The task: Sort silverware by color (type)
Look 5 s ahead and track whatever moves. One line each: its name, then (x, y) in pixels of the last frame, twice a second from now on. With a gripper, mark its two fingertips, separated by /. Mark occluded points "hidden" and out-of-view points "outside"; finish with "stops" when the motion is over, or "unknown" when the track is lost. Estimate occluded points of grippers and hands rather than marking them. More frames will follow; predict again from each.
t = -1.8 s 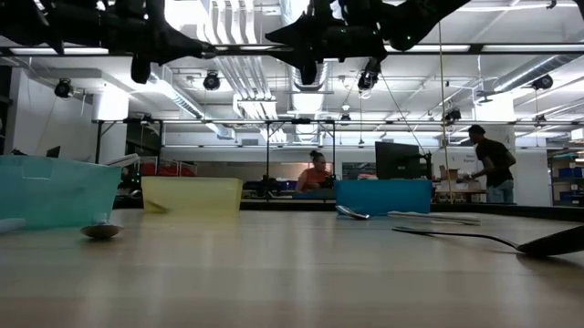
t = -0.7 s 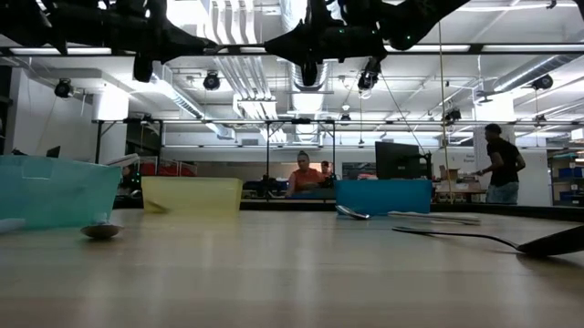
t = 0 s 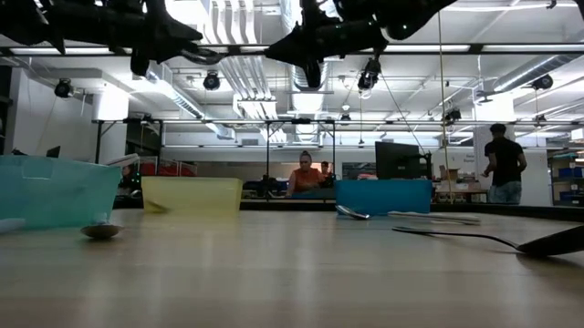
metal spoon: (227, 54) (223, 97) (204, 134) (198, 160) (196, 175) (196, 176) (193, 176) (192, 177) (193, 177) (197, 180) (203, 181)
robot's left gripper: (198, 45)/(202, 37) (190, 24)/(196, 16) (178, 29)/(185, 26) stops
robot's right gripper: (266, 53)/(266, 54) (255, 79)/(255, 79) (235, 111)/(235, 111) (229, 135)/(230, 135) (228, 149)/(228, 149) (228, 149)/(228, 149) (224, 149)/(224, 149) (223, 149)/(223, 150) (223, 151)/(223, 151) (225, 155)/(226, 155) (225, 154)/(227, 156)

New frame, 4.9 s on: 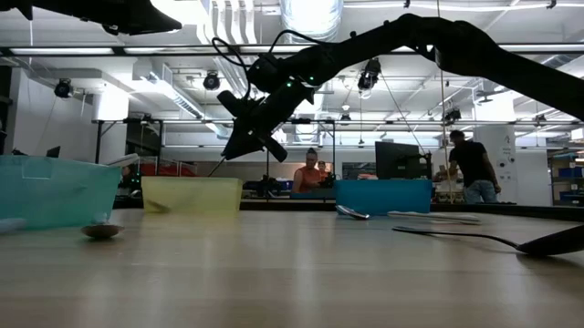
metal spoon: (203, 180) (206, 181) (207, 184) (207, 186) (203, 183) (189, 175) (191, 181) (194, 184) (198, 185) stops
robot's right gripper: (225, 154)/(227, 156) (227, 156)/(229, 157) (230, 164)/(233, 166) (234, 167)/(236, 169) (228, 158)/(229, 158) (217, 147)/(218, 147) (222, 157)/(222, 158) (220, 155)/(226, 161) (222, 155)/(232, 164) (220, 155)/(234, 166) (217, 154)/(232, 166)

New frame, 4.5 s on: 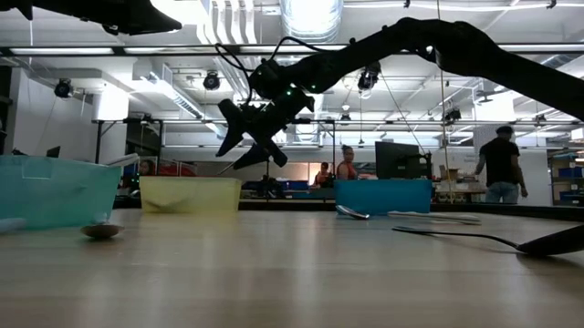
robot's right gripper: (220, 155)/(234, 166) (217, 154)/(232, 166) (208, 146)/(223, 160) (215, 155)/(231, 168) (215, 156)/(231, 168) (213, 158)/(229, 170) (207, 156)/(222, 165) (226, 155)/(243, 161) (263, 179)/(265, 179) (249, 174)/(250, 174) (238, 170)/(238, 170)

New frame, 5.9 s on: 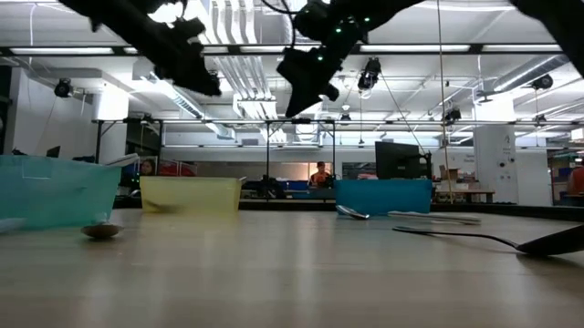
robot's left gripper: (213, 94)/(219, 94) (217, 155)/(218, 160) (221, 177)/(225, 181) (216, 180)/(219, 186) (221, 184)/(223, 189) (217, 188)/(219, 192) (217, 189)/(218, 190) (217, 189)/(218, 190) (210, 182)/(211, 183) (220, 178)/(220, 180) (215, 188)/(217, 191)
robot's right gripper: (287, 115)/(287, 115) (313, 106)/(313, 106) (327, 116)/(327, 116) (332, 126)/(332, 126) stops

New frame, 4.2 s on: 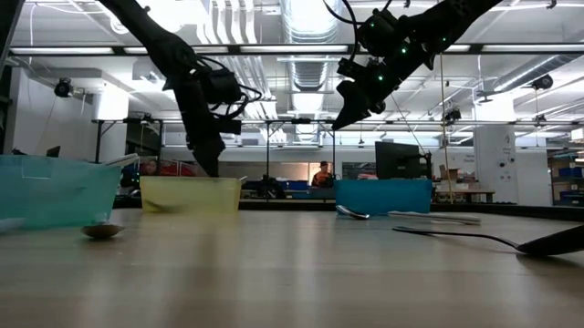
metal spoon: (203, 196) (203, 196) (203, 196) (203, 196) (203, 196) (203, 194) (195, 193) (191, 193) (195, 193) (196, 190) (198, 187)
robot's left gripper: (215, 179)/(216, 180) (218, 180)/(219, 183) (216, 188)/(218, 191) (214, 192)/(215, 194) (213, 193)/(214, 193) (213, 191)/(213, 191) (207, 182)/(207, 182) (197, 187)/(197, 187) (197, 187)/(198, 187) (209, 191)/(211, 193) (207, 197)/(207, 197)

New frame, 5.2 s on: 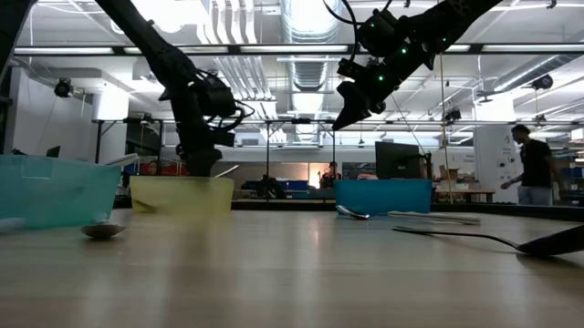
metal spoon: (198, 186) (183, 184) (179, 190) (175, 191) (175, 188) (172, 187) (170, 188) (169, 188) (169, 189) (170, 190) (177, 192)
yellow plastic container: (182, 195) (172, 195) (169, 195) (165, 195) (165, 195) (162, 195) stops
robot's left gripper: (207, 191)/(207, 191) (189, 188)/(189, 188) (186, 202)/(186, 202) (180, 202)/(180, 202) (177, 193)/(177, 193) (170, 193)/(170, 193) (165, 184)/(165, 184) stops

